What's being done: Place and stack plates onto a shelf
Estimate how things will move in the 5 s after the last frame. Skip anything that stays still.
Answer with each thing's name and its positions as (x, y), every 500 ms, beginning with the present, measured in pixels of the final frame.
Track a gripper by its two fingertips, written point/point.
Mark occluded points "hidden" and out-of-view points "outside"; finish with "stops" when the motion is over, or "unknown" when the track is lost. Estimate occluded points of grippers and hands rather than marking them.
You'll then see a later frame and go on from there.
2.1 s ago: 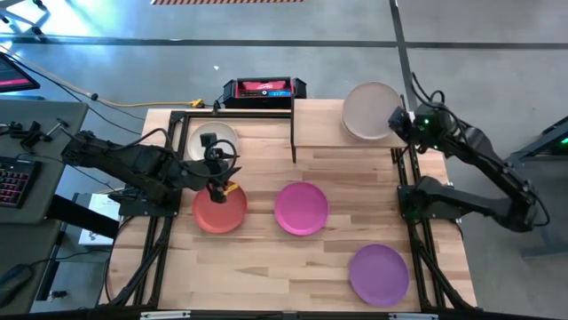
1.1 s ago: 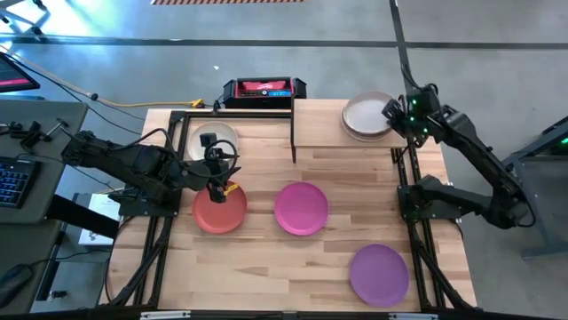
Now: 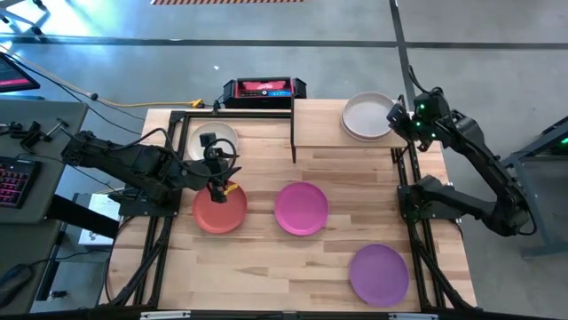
robot's left gripper: (240, 156)/(241, 165) (240, 156)/(242, 165) (240, 156)/(242, 165) (239, 153)/(242, 163) (238, 141)/(241, 150) (233, 127)/(237, 135) (229, 114)/(235, 122) (226, 109)/(232, 116) stops
robot's right gripper: (389, 125)/(393, 129) (386, 126)/(390, 130) (385, 126)/(390, 130) (367, 122)/(371, 125) (339, 118)/(343, 120) (328, 110)/(332, 111) (333, 92)/(338, 91) (326, 106)/(332, 105) (328, 116)/(333, 114) (337, 116)/(342, 114) (343, 117)/(348, 115)

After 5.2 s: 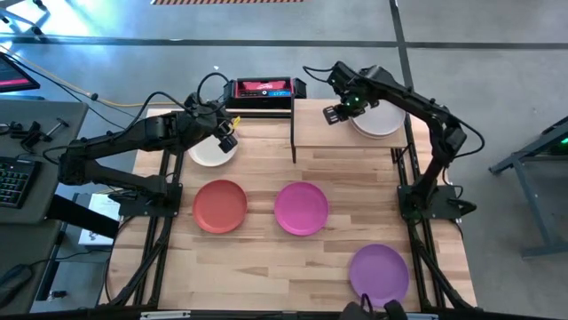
cream plate: (213, 144) (213, 144) (213, 144) (213, 144) (213, 144) (213, 144) (213, 144) (213, 144) (214, 144) (221, 139) (239, 122)
robot's left gripper: (226, 109)/(232, 116) (230, 122)/(235, 128) (229, 139)/(235, 145) (223, 150)/(228, 155) (227, 154)/(231, 159) (227, 157)/(232, 162) (225, 160)/(230, 165) (225, 160)/(228, 164) (225, 164)/(225, 164) (231, 161)/(231, 161) (238, 148)/(238, 148)
robot's right gripper: (341, 118)/(346, 116) (330, 130)/(334, 127) (328, 140)/(332, 136) (327, 141)/(331, 137) (325, 139)/(329, 136) (325, 139)/(329, 136) (325, 139)/(329, 136) (325, 139)/(329, 136) (325, 139)/(329, 136) (325, 138)/(329, 135) (330, 125)/(335, 122)

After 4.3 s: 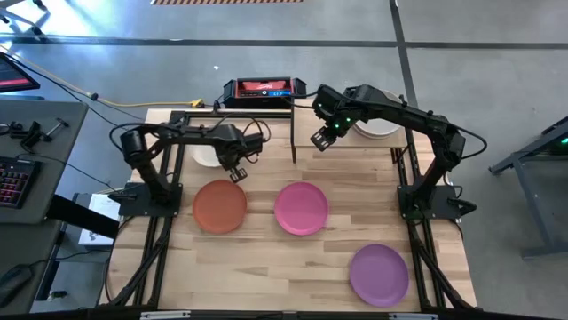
cream plate: (215, 145) (231, 129) (251, 109) (270, 110) (278, 113) (282, 111) (284, 108) (285, 111) (291, 113) (307, 108) (319, 105)
robot's left gripper: (227, 164)/(227, 164) (233, 155)/(233, 155) (244, 136)/(244, 136) (253, 135)/(253, 135) (259, 134)/(259, 134) (260, 131)/(260, 131) (262, 130)/(262, 130) (267, 132)/(266, 134) (268, 131)/(265, 137) (263, 122)/(260, 129) (263, 122)/(261, 130)
robot's right gripper: (324, 139)/(328, 135) (329, 130)/(333, 126) (328, 123)/(333, 120) (318, 115)/(323, 113) (309, 109)/(314, 107) (309, 107)/(314, 105) (312, 108)/(314, 108) (313, 108)/(313, 108) (315, 106)/(315, 106) (333, 99)/(333, 99) (349, 96)/(349, 96)

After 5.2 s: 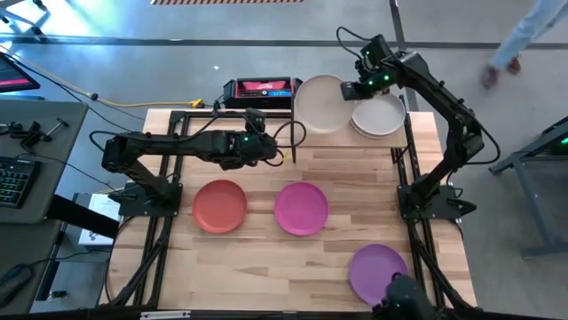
cream plate: (324, 104) (324, 115) stops
robot's left gripper: (263, 122)/(261, 130) (264, 125)/(263, 133) (264, 125)/(263, 133) (264, 125)/(263, 132) (264, 125)/(263, 132) (264, 124)/(263, 132) (264, 124)/(263, 132) (264, 124)/(263, 133) (264, 124)/(263, 133) (264, 125)/(264, 134) (269, 133)/(268, 142)
robot's right gripper: (349, 98)/(349, 98) (347, 108)/(347, 108) (344, 106)/(344, 106) (344, 106)/(344, 106) (345, 106)/(345, 106) (344, 105)/(344, 105) (346, 105)/(346, 105) (344, 101)/(344, 101) (338, 107)/(338, 107) stops

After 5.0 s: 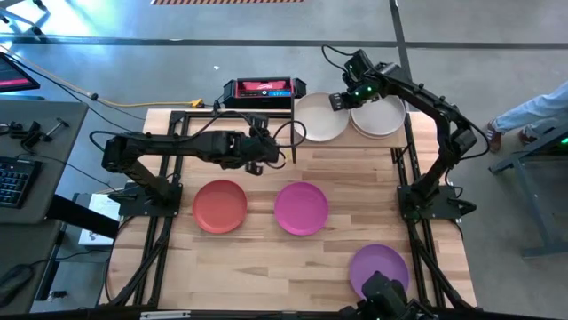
robot's left gripper: (269, 133)/(268, 142) (286, 120)/(289, 129) stops

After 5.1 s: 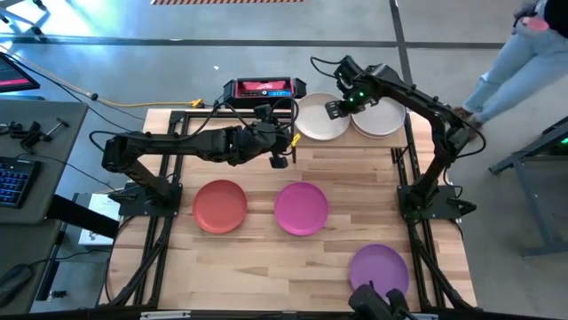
robot's left gripper: (289, 123)/(292, 132) (289, 123)/(292, 132) (270, 134)/(273, 143) (250, 149)/(254, 157) (235, 168)/(238, 176) (219, 189)/(223, 197) (215, 205)/(219, 213) (210, 215)/(215, 223) stops
robot's right gripper: (340, 114)/(346, 112) (333, 120)/(339, 118) (333, 148)/(338, 144) (329, 154)/(334, 150) (325, 170)/(331, 166) (327, 194)/(333, 189) (327, 208)/(333, 203) (322, 212)/(328, 207) stops

